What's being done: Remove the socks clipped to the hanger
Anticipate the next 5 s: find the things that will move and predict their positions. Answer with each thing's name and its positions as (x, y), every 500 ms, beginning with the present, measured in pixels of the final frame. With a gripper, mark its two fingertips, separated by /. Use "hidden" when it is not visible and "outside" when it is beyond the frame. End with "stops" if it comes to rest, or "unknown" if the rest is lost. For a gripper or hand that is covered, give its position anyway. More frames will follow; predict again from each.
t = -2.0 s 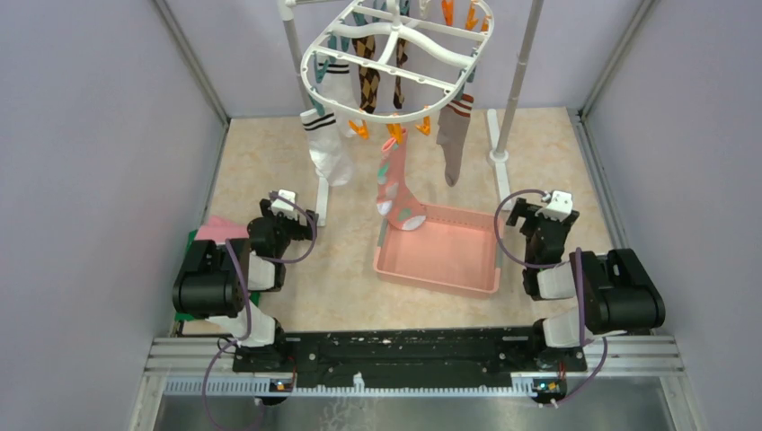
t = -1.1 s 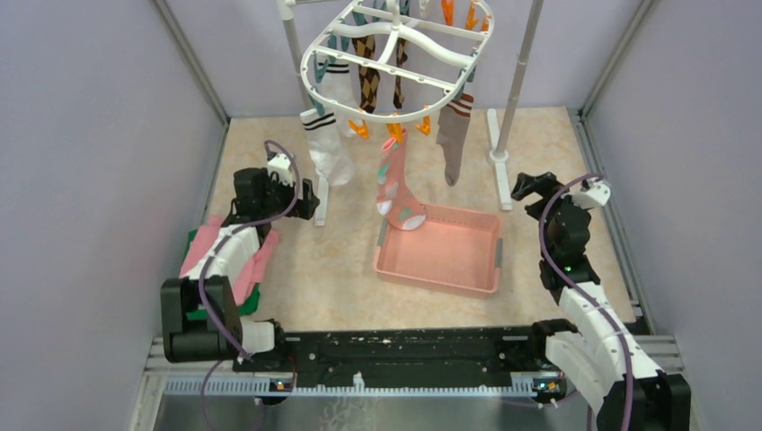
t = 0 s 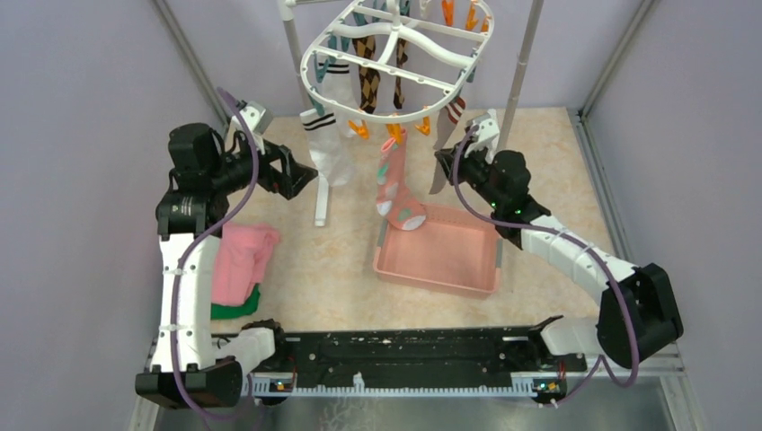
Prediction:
grey sock with red stripes: (445, 142) (436, 144) (433, 148) (441, 142) (455, 138) (435, 141) (462, 128) (454, 130) (470, 123) (455, 132) (459, 130)
pink patterned sock: (398, 188) (392, 188) (392, 191) (385, 185) (382, 186) (390, 190) (399, 191) (411, 190) stops
white sock with black stripes: (326, 148) (321, 142) (321, 140) (321, 134) (324, 137) (318, 133) (333, 150) (334, 154) (344, 156) (337, 155) (337, 149)
robot's left gripper: (288, 152)/(316, 171) (290, 150)/(317, 168) (289, 193)/(317, 204) (283, 183)/(313, 194) (282, 191)/(312, 199) (280, 216)/(310, 219) (280, 199)/(310, 202) (284, 197)/(314, 206) (315, 174)/(338, 193) (329, 145)/(350, 170) (328, 129)/(352, 151)
robot's right gripper: (436, 152)/(438, 151) (414, 160)/(415, 160) (428, 169)/(428, 169) (400, 183)/(403, 182) (434, 185)/(471, 179) (512, 203)/(548, 213) (505, 187)/(542, 198) (468, 163)/(505, 163) (453, 147)/(489, 139) (463, 120)/(499, 113) (459, 105)/(461, 104)

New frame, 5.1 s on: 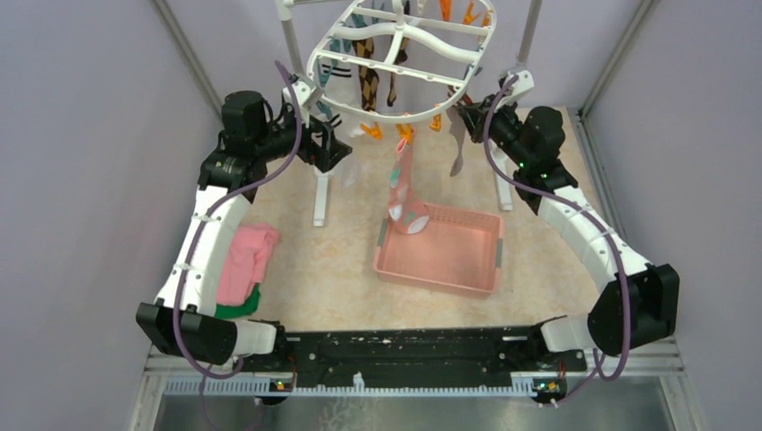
grey sock with red stripes: (460, 130) (435, 150) (409, 158) (389, 162) (380, 158) (380, 160) (378, 172) (377, 170) (377, 170) (379, 170) (387, 205)
pink patterned sock: (406, 191) (387, 189) (373, 185) (367, 182) (367, 180) (367, 179) (367, 177) stops
white sock with black stripes: (337, 148) (329, 143) (315, 124) (324, 115) stops
robot's left gripper: (325, 126)/(351, 148) (312, 123)/(341, 144) (296, 149)/(326, 176) (329, 159)/(351, 187) (371, 155)/(388, 185) (378, 160)/(393, 181) (379, 171)/(379, 171) (378, 169)/(378, 169) (379, 170)/(379, 170) (380, 171)/(380, 171) (384, 196)/(384, 196)
robot's right gripper: (459, 106)/(460, 106) (436, 121)/(437, 121) (408, 133)/(409, 133) (385, 127)/(385, 127) (377, 125)/(378, 125) (375, 125)/(375, 125) (379, 132)/(391, 133) (377, 106)/(404, 102) (379, 106)/(401, 99) (390, 100)/(397, 98) (397, 98)/(404, 96)

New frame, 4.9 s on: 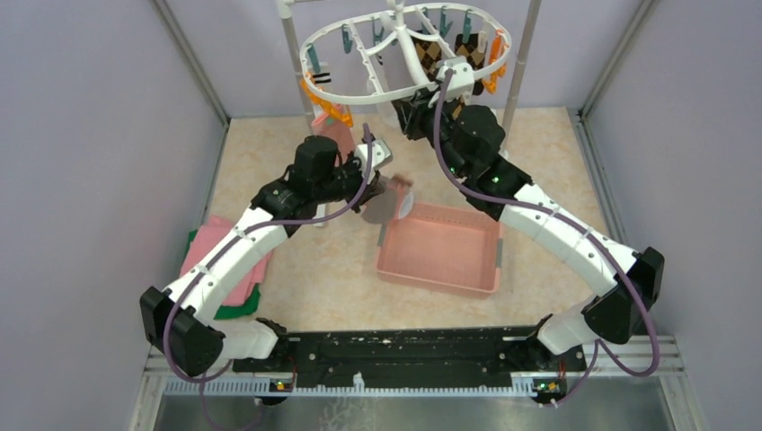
grey sock with red stripes: (385, 200) (408, 240) (418, 256) stops
pink patterned sock: (362, 174) (362, 176) (367, 179) (374, 184) (378, 185) (381, 185) (383, 182) (392, 186) (393, 189) (402, 187) (402, 187)
white sock with black stripes: (326, 112) (326, 112) (325, 113) (322, 118) (319, 121) (312, 127) (319, 133) (316, 131) (324, 142) (338, 149) (341, 149)
robot's left gripper: (384, 190)/(384, 190) (407, 210)/(414, 228) (385, 196)/(397, 232) (324, 173)/(352, 198) (341, 169)/(364, 187) (365, 173)/(365, 173) (370, 172)/(370, 172) (386, 180)/(386, 180) (386, 172)/(394, 182) (380, 144)/(400, 167) (384, 137)/(406, 156)
robot's right gripper: (396, 98)/(403, 96) (396, 102)/(403, 100) (402, 106)/(409, 104) (420, 104)/(428, 102) (435, 100)/(442, 100) (449, 97)/(458, 97) (450, 109)/(487, 110) (429, 121)/(462, 112) (397, 204)/(423, 182) (382, 199)/(405, 171) (398, 172)/(398, 172)

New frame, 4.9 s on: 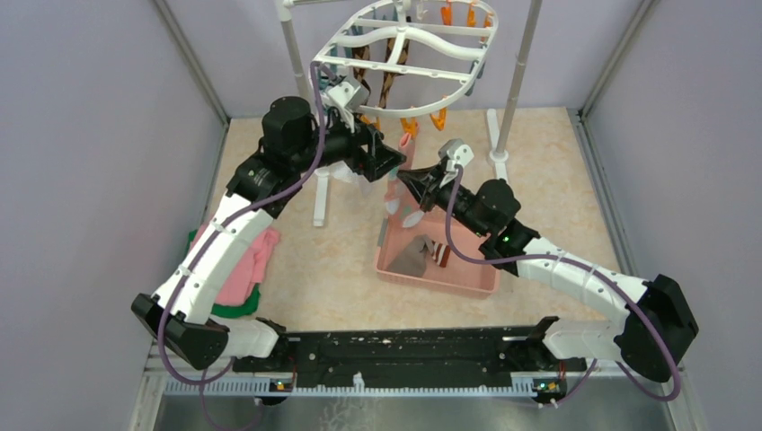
pink patterned sock: (402, 187) (399, 188) (393, 185) (389, 183) (388, 180) (387, 175) (386, 172) (382, 170) (383, 169) (384, 167) (397, 184)
white sock with black stripes: (342, 150) (332, 143) (329, 141) (326, 139) (325, 138) (334, 134) (331, 137) (332, 129) stops
robot's left gripper: (384, 136)/(406, 156) (380, 132)/(403, 147) (383, 127)/(407, 137) (382, 121)/(399, 127) (377, 119)/(393, 122) (380, 112)/(391, 114) (382, 111)/(395, 114) (385, 113)/(391, 114) (381, 112)/(386, 113) (376, 112)/(381, 113) (375, 118)/(380, 119)
robot's right gripper: (398, 172)/(398, 171) (386, 182)/(387, 182) (381, 178)/(381, 177) (379, 180)/(379, 180) (375, 184)/(386, 174) (373, 186)/(383, 176) (369, 184)/(388, 169) (364, 177)/(376, 167) (359, 177)/(377, 163) (354, 166)/(387, 148) (385, 165)/(386, 165)

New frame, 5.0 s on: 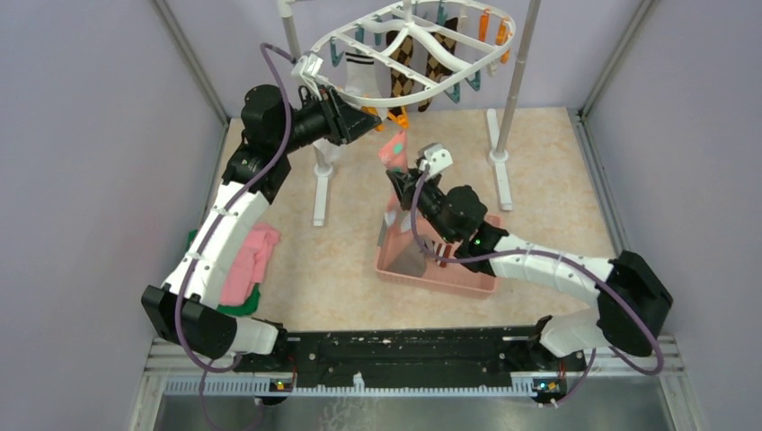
pink patterned sock: (398, 186) (440, 199) (448, 222) (443, 238) (441, 247) (432, 251) stops
white sock with black stripes: (330, 130) (327, 131) (324, 136) (328, 139) (327, 138) (333, 143) (338, 143) (354, 142) (360, 144) (369, 165) (381, 167)
robot's left gripper: (374, 117)/(379, 118) (365, 124)/(386, 129) (337, 184)/(361, 202) (305, 161)/(337, 174) (287, 155)/(321, 164) (301, 133)/(328, 144) (333, 139)/(334, 140) (358, 145)/(359, 145) (370, 144)/(371, 145) (352, 152)/(370, 158) (339, 117)/(364, 123)
robot's right gripper: (389, 169)/(390, 168) (432, 192)/(436, 191) (442, 201)/(464, 196) (433, 222)/(466, 214) (425, 212)/(459, 203) (429, 219)/(462, 209) (417, 214)/(446, 197) (380, 203)/(409, 179) (354, 167)/(383, 143) (370, 160)/(371, 159) (383, 165)/(384, 165)

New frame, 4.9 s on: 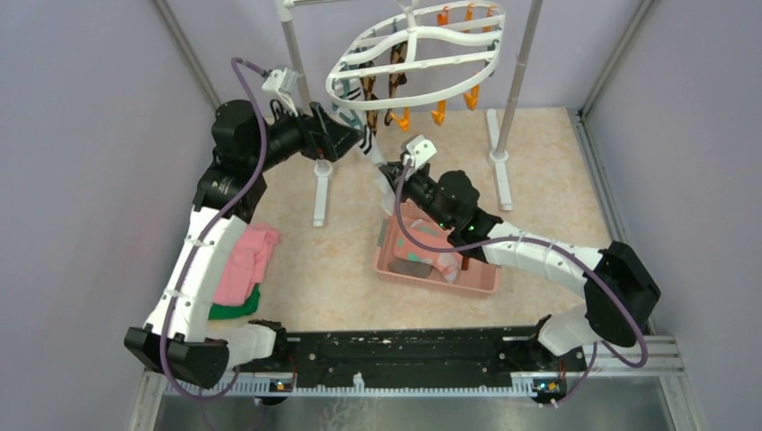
white sock with black stripes: (381, 167) (380, 167) (371, 168) (368, 168) (365, 168) (362, 168) (356, 168) (391, 194) (424, 220) (436, 238) (437, 239)
robot's left gripper: (337, 126)/(362, 132) (346, 108)/(368, 112) (344, 107)/(362, 108) (342, 106)/(356, 107) (341, 109)/(358, 110) (346, 108)/(355, 109) (346, 108)/(356, 108) (350, 104)/(353, 105) (358, 108)/(361, 109) (356, 111)/(372, 117) (324, 135)/(352, 150)
robot's right gripper: (380, 164)/(381, 163) (384, 167)/(385, 166) (369, 167)/(370, 166) (367, 171)/(367, 170) (360, 170)/(360, 170) (358, 170)/(358, 170) (352, 170)/(353, 170) (357, 174)/(357, 173) (415, 202)/(430, 195) (409, 156)/(445, 141) (403, 135)/(441, 125)

